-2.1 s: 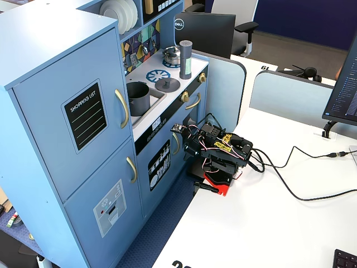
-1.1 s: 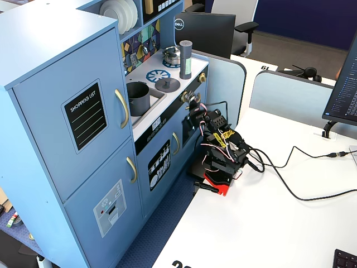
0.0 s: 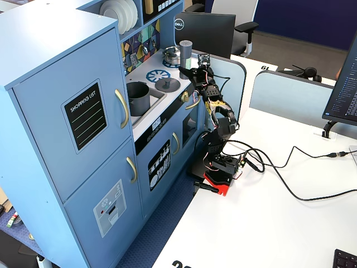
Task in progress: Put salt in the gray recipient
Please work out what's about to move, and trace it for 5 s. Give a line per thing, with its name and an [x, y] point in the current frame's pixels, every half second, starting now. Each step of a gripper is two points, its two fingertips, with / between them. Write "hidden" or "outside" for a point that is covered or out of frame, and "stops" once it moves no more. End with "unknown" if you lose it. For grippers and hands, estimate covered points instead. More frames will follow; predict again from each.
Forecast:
gray salt shaker with green label: [186, 60] [186, 60] [186, 60] [183, 59] [177, 55] [161, 57] [140, 69] [133, 73] [131, 69] [130, 71] [130, 75]
black robot gripper: [178, 67]/[194, 66] [175, 61]/[191, 60] [172, 59]/[188, 58] [171, 57]/[185, 56] [169, 50]/[179, 53] [154, 53]/[163, 55] [132, 76]/[140, 60] [126, 82]/[133, 65] [124, 77]/[130, 59] [124, 79]/[129, 61] [123, 82]/[129, 66]

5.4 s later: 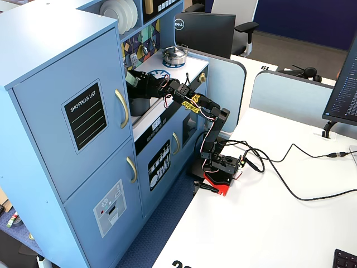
gray salt shaker with green label: [130, 78] [129, 70] [128, 73] [148, 59] [178, 48] [185, 54] [186, 60] stops
black robot gripper: [123, 84]/[128, 70] [122, 77]/[127, 60] [122, 79]/[126, 62] [141, 51]/[150, 60] [168, 44]/[181, 47] [176, 51]/[189, 52] [177, 56]/[190, 55] [177, 57]/[190, 56] [176, 57]/[189, 56] [174, 64]/[189, 62] [182, 94]/[190, 93]

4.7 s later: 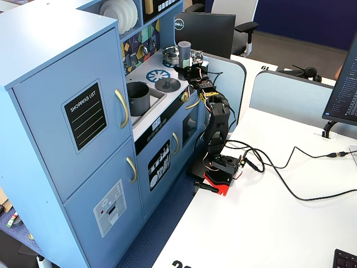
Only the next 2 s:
black robot gripper: [173, 67]/[190, 65] [179, 114]/[186, 113] [178, 149]/[181, 148] [183, 157]/[185, 156] [185, 159]/[187, 159]

